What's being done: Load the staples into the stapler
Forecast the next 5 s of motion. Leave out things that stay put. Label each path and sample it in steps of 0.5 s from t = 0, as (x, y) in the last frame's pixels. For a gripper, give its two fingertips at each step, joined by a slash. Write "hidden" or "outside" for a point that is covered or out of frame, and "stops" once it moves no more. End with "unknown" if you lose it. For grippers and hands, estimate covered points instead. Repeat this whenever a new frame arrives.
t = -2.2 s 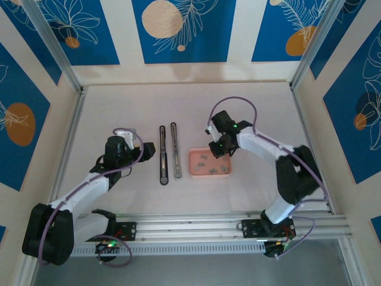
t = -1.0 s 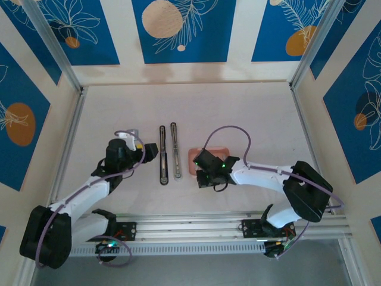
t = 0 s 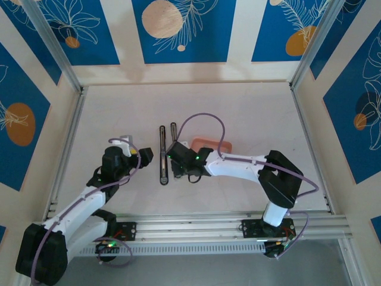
robot's left gripper: (136, 151)/(150, 149) (135, 151)/(150, 149) (135, 151)/(150, 149) (135, 151)/(149, 149) (135, 151)/(149, 149) (135, 151)/(149, 149) (135, 151)/(149, 149) (135, 151)/(149, 149) (135, 151)/(149, 149) (140, 153)/(154, 153) (145, 157)/(157, 158)
robot's right gripper: (178, 166)/(180, 166) (177, 168)/(179, 168) (177, 168)/(178, 168) (177, 168)/(178, 168) (176, 167)/(178, 166) (177, 168)/(179, 167) (177, 168)/(179, 168) (177, 169)/(179, 168) (177, 168)/(179, 168) (187, 170)/(188, 170) (196, 181)/(197, 181)

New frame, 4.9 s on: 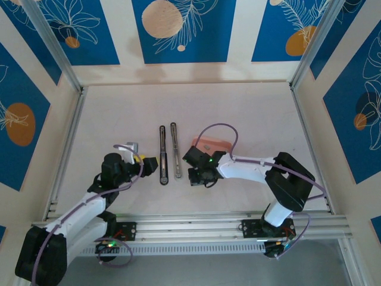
robot's right gripper: (195, 180)/(197, 180) (195, 184)/(202, 183) (193, 180)/(199, 179) (194, 184)/(199, 182) (196, 184)/(199, 183) (191, 174)/(194, 173) (179, 167)/(181, 166) (177, 167)/(179, 167) stops

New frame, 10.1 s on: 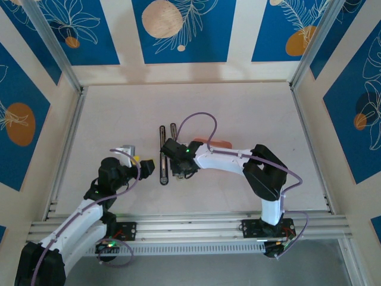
robot's right gripper: (180, 169)/(182, 169) (180, 170)/(182, 169) (179, 170)/(182, 169) (178, 170)/(183, 169) (178, 169)/(183, 168) (191, 155)/(198, 154) (209, 155)/(216, 152) (201, 155)/(208, 150) (198, 155)/(203, 150) (199, 155)/(203, 150) (201, 152)/(203, 150)

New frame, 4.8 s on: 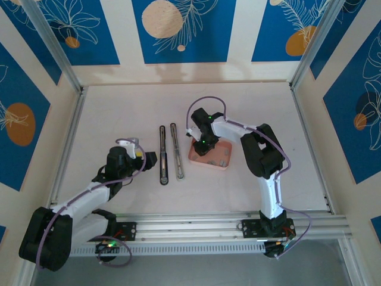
robot's left gripper: (142, 154)/(155, 153) (140, 150)/(153, 151) (142, 160)/(154, 159) (148, 175)/(158, 172) (154, 179)/(164, 176) (156, 180)/(166, 176) (160, 175)/(168, 174) (161, 178)/(169, 177) (164, 177)/(172, 176) (159, 168)/(168, 166) (140, 168)/(151, 164)
robot's right gripper: (201, 153)/(203, 150) (202, 144)/(204, 143) (198, 154)/(200, 154) (193, 155)/(195, 155) (189, 157)/(191, 156) (189, 157)/(191, 156) (189, 157)/(191, 157) (189, 157)/(191, 157) (189, 158)/(191, 157) (184, 163)/(186, 162) (169, 169)/(171, 168)

